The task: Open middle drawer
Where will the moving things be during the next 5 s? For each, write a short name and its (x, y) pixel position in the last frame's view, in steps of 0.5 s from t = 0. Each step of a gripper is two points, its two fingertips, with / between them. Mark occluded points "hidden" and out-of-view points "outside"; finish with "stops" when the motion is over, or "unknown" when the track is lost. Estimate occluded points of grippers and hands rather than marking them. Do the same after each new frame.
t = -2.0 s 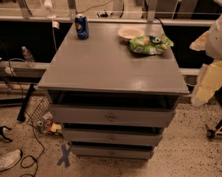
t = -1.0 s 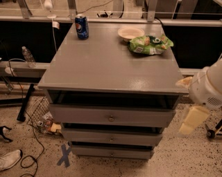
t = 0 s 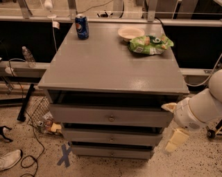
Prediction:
robot gripper: (162, 106)/(166, 152) (157, 115)/(165, 162) (153, 126)/(163, 171) (149, 132)/(158, 175) (147, 133)/(154, 174) (145, 133)/(149, 173) (141, 134)/(145, 172) (139, 133)/(140, 170) (137, 132)/(137, 169) (136, 130)/(135, 166) (136, 128)/(134, 163)

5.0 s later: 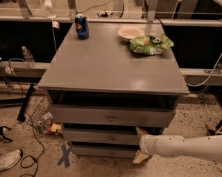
gray wooden drawer: (112, 134) (112, 134) (112, 134) (112, 134) (112, 134) (112, 135) (112, 136) (111, 137) (111, 138) (111, 139) (111, 140)
robot gripper: (136, 128)/(134, 163) (133, 126)/(131, 160) (130, 126)/(128, 158) (127, 126)/(126, 155) (126, 127)/(125, 148) (125, 129)/(124, 143) (126, 131)/(125, 143) (127, 133)/(126, 144) (128, 134)/(127, 146) (129, 136)/(128, 149) (130, 138)/(129, 150)

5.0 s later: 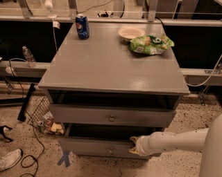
gray wooden drawer: (111, 140) (111, 141) (111, 142) (111, 143) (111, 144) (111, 144) (111, 145) (111, 146) (111, 147) (110, 148) (110, 150)
robot gripper: (130, 138)/(129, 150) (131, 140)/(130, 152) (131, 142)/(130, 154) (132, 143)/(131, 155) (133, 145)/(131, 158) (133, 147)/(131, 160) (134, 149)/(132, 161) (134, 150)/(132, 162) (134, 152)/(133, 165) (135, 155)/(133, 168) (136, 157)/(133, 171)

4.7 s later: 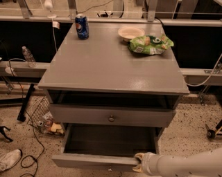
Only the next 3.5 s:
robot gripper: (135, 156)/(133, 169) (136, 158)/(134, 172) (137, 161)/(134, 175) (137, 161)/(134, 175) (137, 161)/(134, 175) (137, 158)/(134, 175) (140, 152)/(136, 176) (141, 147)/(138, 176)

